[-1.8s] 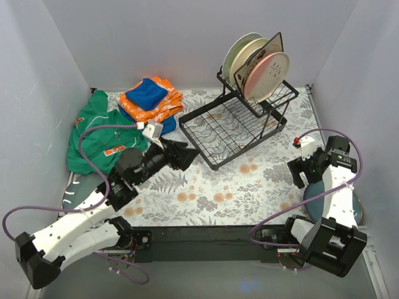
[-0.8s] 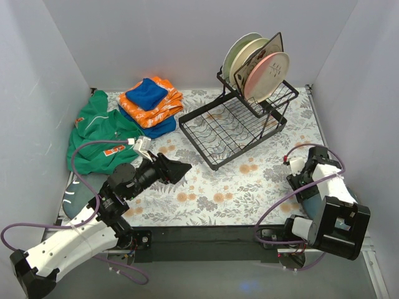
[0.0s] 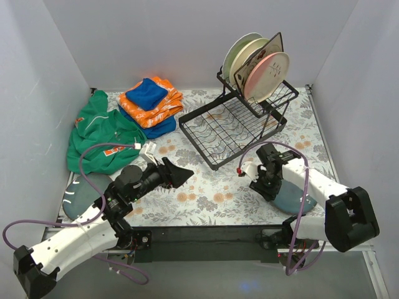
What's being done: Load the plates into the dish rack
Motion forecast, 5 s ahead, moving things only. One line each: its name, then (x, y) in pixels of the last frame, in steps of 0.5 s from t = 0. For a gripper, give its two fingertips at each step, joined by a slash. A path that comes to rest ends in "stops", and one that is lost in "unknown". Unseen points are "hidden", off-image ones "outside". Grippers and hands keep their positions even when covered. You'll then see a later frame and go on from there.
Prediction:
dark teal plate with blossom pattern: (291, 192) (269, 190) (264, 189) (264, 189) (264, 189) (260, 191) (256, 192) (251, 193) (247, 194) (246, 195) (236, 198)
robot's left gripper: (183, 170)/(193, 171) (182, 177)/(191, 176) (186, 187)/(194, 184) (193, 193)/(200, 190) (194, 196)/(201, 193) (196, 198)/(203, 195) (199, 200)/(207, 198) (212, 195)/(222, 195) (221, 194)/(229, 196) (230, 193)/(231, 194) (219, 196)/(221, 197)
robot's right gripper: (267, 200)/(269, 194) (248, 205)/(248, 198) (246, 195)/(248, 176) (275, 179)/(288, 168) (278, 181)/(285, 177) (274, 183)/(275, 183) (272, 183)/(272, 182) (268, 179)/(268, 179) (259, 178)/(259, 178) (257, 179)/(257, 178) (256, 180)/(257, 176)

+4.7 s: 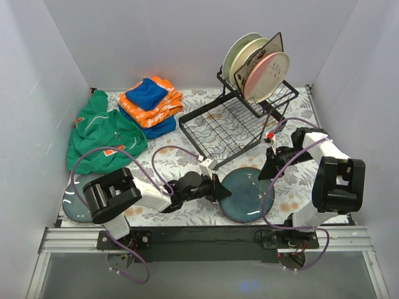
dark teal plate with blossom pattern: (246, 195) (229, 200) (220, 200) (217, 197) (219, 192) (224, 184) (230, 178) (235, 167) (242, 146) (252, 110) (266, 77)
robot's left gripper: (229, 192)/(231, 193) (212, 196)/(214, 197) (203, 196)/(205, 197) (200, 193)/(201, 195) (202, 187)/(204, 189) (206, 179)/(208, 181) (211, 172)/(213, 174) (216, 162)/(218, 164) (222, 143)/(224, 144) (232, 101)/(234, 102) (247, 73)/(249, 74)
robot's right gripper: (258, 178)/(258, 177) (257, 178)/(258, 171) (262, 168)/(269, 160) (274, 162)/(284, 157) (275, 161)/(285, 156) stops

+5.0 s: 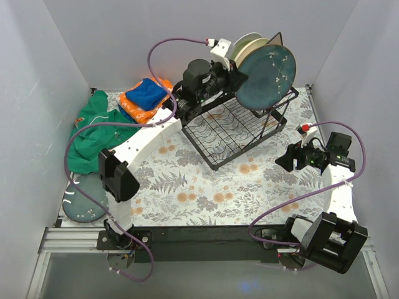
dark teal plate with blossom pattern: (266, 77) (275, 70) (280, 65) (279, 68) (278, 72) (277, 75) (277, 77) (275, 80) stops
robot's left gripper: (245, 74)/(248, 76) (256, 66)/(258, 67) (260, 59)/(263, 61) (266, 65)/(269, 67) (267, 63)/(269, 65) (266, 67)/(269, 69) (265, 67)/(268, 69) (265, 72)/(267, 74) (263, 60)/(272, 66) (262, 52)/(275, 60) (257, 48)/(272, 57)

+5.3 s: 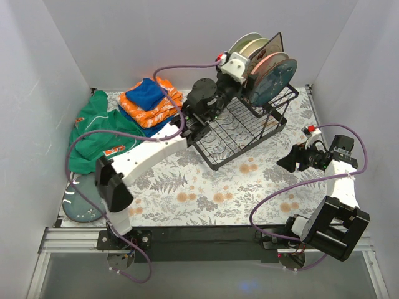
grey-green plate with blossom pattern: (89, 197) (89, 197) (89, 197) (89, 197) (89, 197) (89, 197) (89, 197) (89, 198) (85, 201) (82, 204) (95, 193)
robot's left gripper: (240, 62)/(258, 72) (190, 114)/(208, 118) (159, 143)/(175, 140) (146, 157)/(162, 150) (139, 170)/(153, 160) (128, 175)/(141, 162) (111, 185)/(121, 172) (103, 189)/(113, 180) (99, 190)/(105, 186) (94, 191)/(96, 190) (109, 170)/(111, 169)
robot's right gripper: (277, 162)/(287, 157) (273, 162)/(283, 156) (258, 169)/(265, 160) (240, 181)/(243, 169) (220, 190)/(218, 177) (219, 192)/(218, 179) (228, 182)/(229, 168) (229, 182)/(230, 168) (231, 181)/(232, 167) stops

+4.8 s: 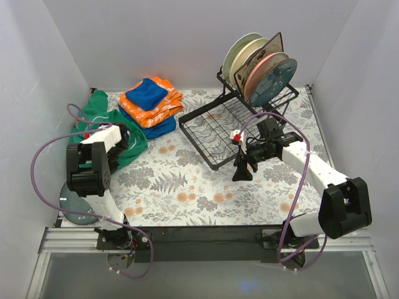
grey-green plate with blossom pattern: (85, 199) (116, 178) (134, 179) (146, 180) (158, 181) (170, 183) (177, 177) (178, 166) (180, 149) (182, 143) (185, 143)
robot's left gripper: (98, 181)/(100, 181) (132, 163)/(134, 162) (150, 168)/(152, 168) (164, 172)/(166, 172) (175, 180)/(177, 180) (185, 188)/(187, 189) (189, 180)/(191, 182) (189, 176)/(191, 178) (190, 163)/(191, 165) (191, 160)/(193, 162) (196, 160)/(197, 162)
robot's right gripper: (232, 179)/(233, 166) (232, 179)/(234, 165) (233, 179)/(234, 165) (240, 174)/(242, 158) (258, 161)/(265, 147) (258, 160)/(265, 147) (257, 161)/(265, 148) (240, 171)/(243, 158) (223, 155)/(229, 141) (213, 138)/(224, 127) (199, 138)/(212, 131)

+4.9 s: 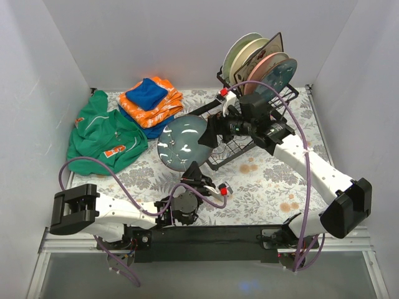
grey-green plate with blossom pattern: (185, 143) (184, 142) (184, 139) (189, 138) (200, 126) (219, 126) (237, 139) (239, 151) (236, 156) stops
robot's left gripper: (195, 161)/(196, 162) (197, 158)/(198, 160) (198, 155)/(199, 157) (204, 154)/(207, 157) (210, 151)/(223, 164) (210, 154)/(227, 168) (195, 136)/(212, 147) (191, 157)/(198, 159) (204, 163)/(211, 164) (211, 162)/(218, 163) (216, 161)/(221, 163)
robot's right gripper: (199, 140)/(212, 132) (202, 136)/(205, 135) (198, 143)/(204, 141) (204, 138)/(205, 138) (216, 127)/(216, 127) (242, 118)/(242, 118) (258, 139)/(259, 139) (255, 152)/(255, 152) (250, 155)/(250, 155) stops

